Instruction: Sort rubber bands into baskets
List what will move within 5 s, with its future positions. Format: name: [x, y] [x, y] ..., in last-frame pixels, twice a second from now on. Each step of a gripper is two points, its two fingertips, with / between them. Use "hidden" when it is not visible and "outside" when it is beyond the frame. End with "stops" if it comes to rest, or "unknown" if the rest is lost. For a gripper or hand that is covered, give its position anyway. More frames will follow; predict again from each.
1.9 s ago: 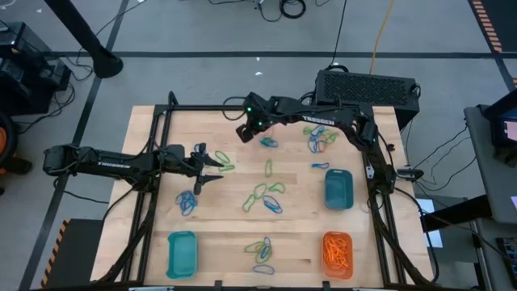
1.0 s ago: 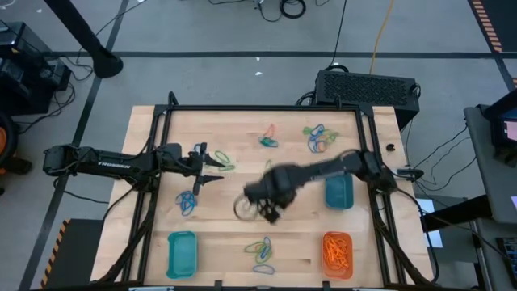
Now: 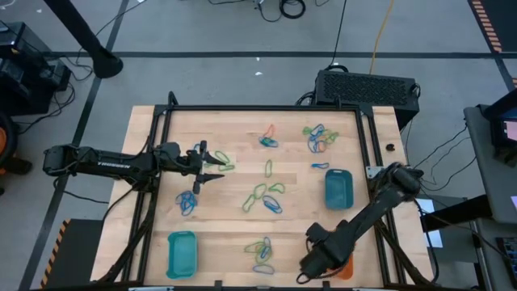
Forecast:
robot's right gripper: [332, 248]/[332, 248] [334, 249]/[334, 249] [336, 246]/[340, 243] [323, 230]/[330, 226] [296, 166]/[301, 164] [273, 132]/[277, 131] [270, 129]/[273, 129] [267, 132]/[270, 132] [267, 129]/[270, 129] [270, 134]/[272, 134] [273, 136]/[274, 135]

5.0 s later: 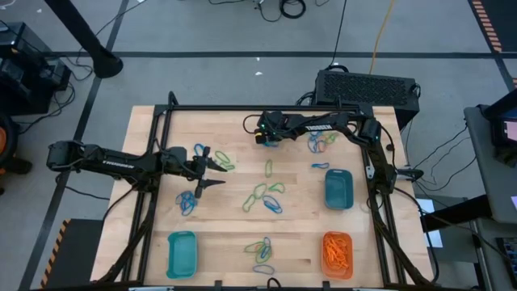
robot's left gripper: [227, 172]/[225, 183] [227, 172]/[225, 183] [227, 175]/[225, 186] [228, 175]/[225, 186] [228, 173]/[226, 184] [229, 178]/[225, 189] [227, 189]/[221, 199] [225, 191]/[220, 201] [217, 189]/[212, 199] stops
robot's right gripper: [273, 136]/[274, 135] [270, 130]/[270, 130] [276, 140]/[276, 140] [291, 213]/[291, 213] [332, 258]/[332, 258] [344, 259]/[344, 259] [343, 256]/[343, 256] [340, 257]/[345, 255] [291, 247]/[295, 243] [275, 260]/[277, 254] [270, 258]/[272, 252]

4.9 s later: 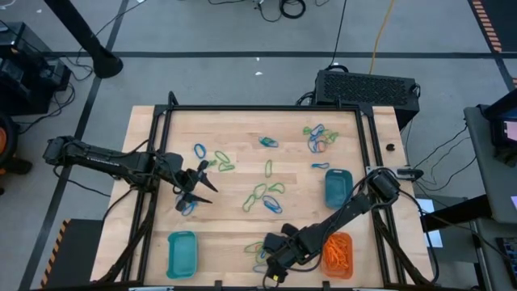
blue rubber band: [266, 247] [266, 247] [266, 247] [267, 249] hidden [257, 230] stops
green rubber band: [263, 254] [263, 254] [263, 254] [267, 255] [268, 244] hidden hidden [270, 238] stops
robot's right gripper: [272, 257]/[274, 251] [270, 256]/[272, 250] [271, 257]/[273, 251] [277, 256]/[277, 255] [283, 251]/[283, 251] [266, 244]/[266, 244] [271, 247]/[275, 242] [270, 263]/[269, 253] [270, 263]/[268, 253] [269, 259]/[269, 255] [268, 252]/[268, 252]

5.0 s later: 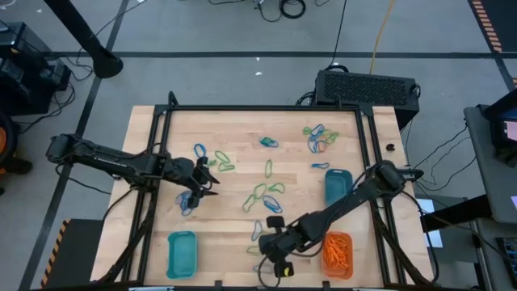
robot's left gripper: [219, 184]/[217, 194] [217, 186]/[214, 196] [216, 181]/[214, 192] [215, 180]/[214, 191] [215, 180]/[214, 191] [213, 174]/[214, 184] [195, 184]/[198, 192] [181, 193]/[186, 200] [184, 195]/[189, 203] [185, 196]/[185, 197] [186, 189]/[186, 190]
robot's right gripper: [268, 252]/[268, 252] [310, 249]/[310, 249] [332, 256]/[332, 256] [336, 248]/[336, 248] [336, 249]/[337, 246] [335, 249]/[336, 245] [308, 217]/[308, 214] [283, 198]/[283, 197] [263, 193]/[263, 192] stops

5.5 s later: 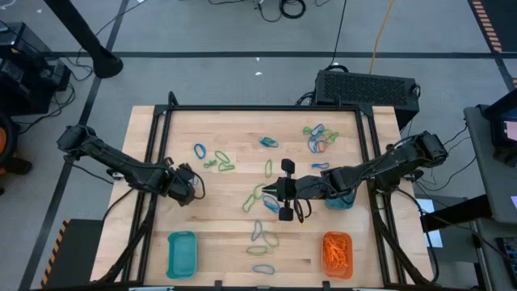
orange rubber band: hidden hidden hidden hidden hidden hidden hidden [218, 204] [219, 206] [222, 202] [226, 194]
robot's left gripper: [185, 179]/[185, 180] [181, 176]/[183, 181] [181, 181]/[184, 187] [186, 192]/[188, 199] [187, 192]/[189, 199] [191, 196]/[191, 196] [212, 203]/[212, 203] [217, 206]/[217, 206] [217, 210]/[217, 210] [219, 202]/[219, 204] [219, 192]/[218, 201]
robot's right gripper: [263, 190]/[263, 189] [262, 193]/[262, 192] [262, 194]/[262, 193] [263, 196]/[263, 195] [263, 196]/[263, 195] [263, 196]/[263, 195] [248, 199]/[248, 197] [224, 211]/[222, 202] [219, 211]/[217, 200] [219, 204]/[219, 203] [236, 197]/[236, 197]

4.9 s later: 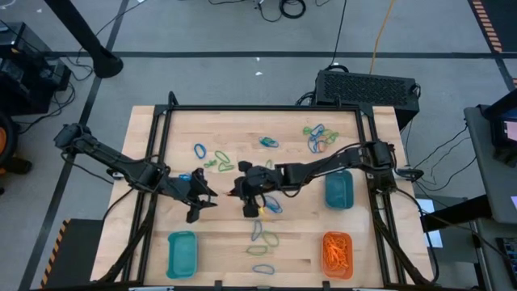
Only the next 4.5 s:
orange rubber band: [226, 194] hidden hidden hidden hidden hidden [334, 251] stops
robot's left gripper: [218, 196]/[217, 205] [227, 181]/[227, 192] [230, 180]/[229, 191] [230, 182]/[228, 193] [230, 184]/[228, 194] [230, 185]/[227, 195] [226, 159]/[228, 169] stops
robot's right gripper: [228, 195]/[228, 195] [279, 219]/[279, 219] [325, 252]/[325, 252] [333, 253]/[333, 252] [341, 249]/[344, 248] [334, 252]/[340, 248] [325, 197]/[332, 196] [323, 149]/[328, 149] [317, 140]/[322, 141] [317, 140]/[322, 140]

